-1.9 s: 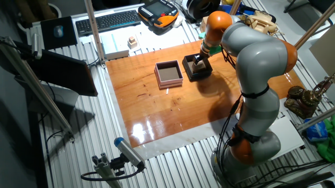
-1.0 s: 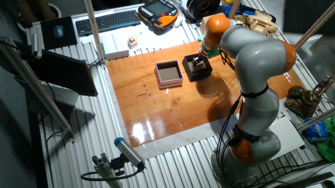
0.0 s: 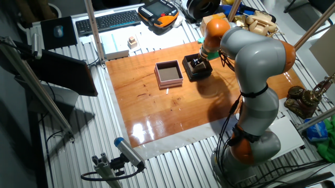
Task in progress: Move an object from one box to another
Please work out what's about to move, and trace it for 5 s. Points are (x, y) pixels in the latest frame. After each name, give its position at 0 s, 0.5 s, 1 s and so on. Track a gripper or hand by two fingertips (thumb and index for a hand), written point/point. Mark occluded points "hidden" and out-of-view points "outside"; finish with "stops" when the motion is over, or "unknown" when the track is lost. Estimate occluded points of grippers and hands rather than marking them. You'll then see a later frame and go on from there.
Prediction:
wooden block: (198, 67) (198, 67) (198, 67) (198, 67) (198, 67) (198, 65) (197, 61) (195, 61) (190, 65) stops
gripper: (193, 67)/(204, 63) (193, 67)/(204, 63) (193, 68)/(202, 64) (194, 68)/(201, 65) (195, 67)/(201, 64) (194, 64)/(201, 61) (193, 60)/(201, 58) (190, 60)/(197, 58) (185, 63)/(193, 61) stops

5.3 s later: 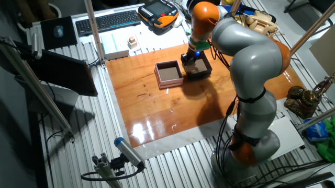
wooden block: (190, 65) (181, 66) (173, 67) (171, 68) (169, 70) (169, 71) stops
gripper: (185, 64)/(192, 62) (178, 60)/(186, 59) (169, 63)/(178, 61) (166, 64)/(174, 63) (165, 67)/(173, 66) (164, 68)/(172, 67) (164, 70)/(172, 69) stops

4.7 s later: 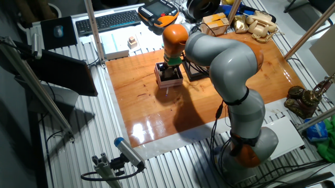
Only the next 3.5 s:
human hand: outside outside outside outside outside outside (116, 6)/(114, 9) (126, 6)/(125, 10)
gripper: (164, 71)/(172, 70) (164, 72)/(172, 70) (163, 71)/(173, 69) (165, 69)/(175, 67) (170, 64)/(176, 62) (178, 59)/(179, 59) (181, 57)/(181, 57) (183, 57)/(183, 57)

